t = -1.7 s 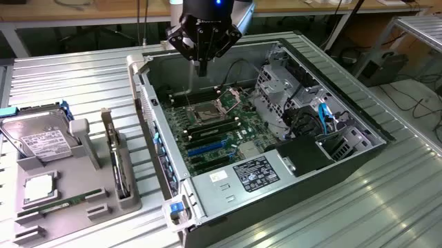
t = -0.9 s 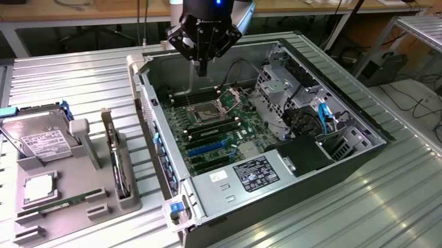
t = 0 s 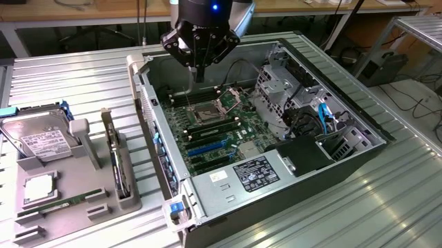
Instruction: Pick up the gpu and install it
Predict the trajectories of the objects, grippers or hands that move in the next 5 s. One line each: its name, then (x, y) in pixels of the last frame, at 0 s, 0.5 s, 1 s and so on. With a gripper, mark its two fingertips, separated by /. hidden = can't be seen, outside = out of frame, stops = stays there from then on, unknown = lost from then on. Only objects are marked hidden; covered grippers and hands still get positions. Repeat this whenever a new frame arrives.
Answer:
gripper: (199, 79)/(199, 79) (193, 84)/(193, 84) (182, 89)/(182, 89) (166, 97)/(166, 97) (154, 103)/(154, 103) (140, 109)/(140, 110) (125, 117)/(125, 117) (111, 123)/(111, 123) (102, 128)/(101, 128) stops

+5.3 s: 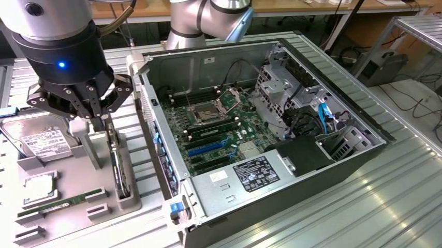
gripper: (102, 128)/(101, 128) (109, 127)/(94, 129) (112, 126)/(91, 130) (114, 131)/(93, 135) (115, 135)/(95, 139) (116, 138)/(96, 142) (118, 143)/(99, 147) (119, 147)/(100, 151) (120, 151)/(102, 155) (122, 155)/(104, 158) (122, 157)/(105, 161)

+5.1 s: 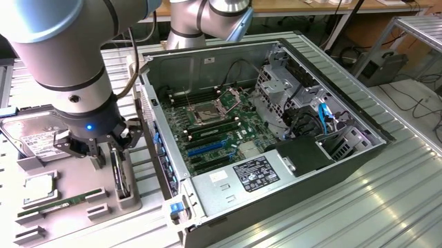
graphics card: (117, 158) (117, 158) (117, 158) (117, 158) (117, 158) (116, 158) (115, 159) (113, 156) (111, 152) (109, 148) (108, 145)
gripper: (123, 158)/(105, 162) (124, 161)/(107, 165) (124, 162)/(107, 165) (125, 163)/(108, 166) (125, 163)/(108, 166) (123, 164)/(110, 166) (121, 164)/(112, 166) (121, 164)/(112, 166) (119, 160)/(110, 162) (117, 153)/(107, 156) (115, 145)/(105, 147)

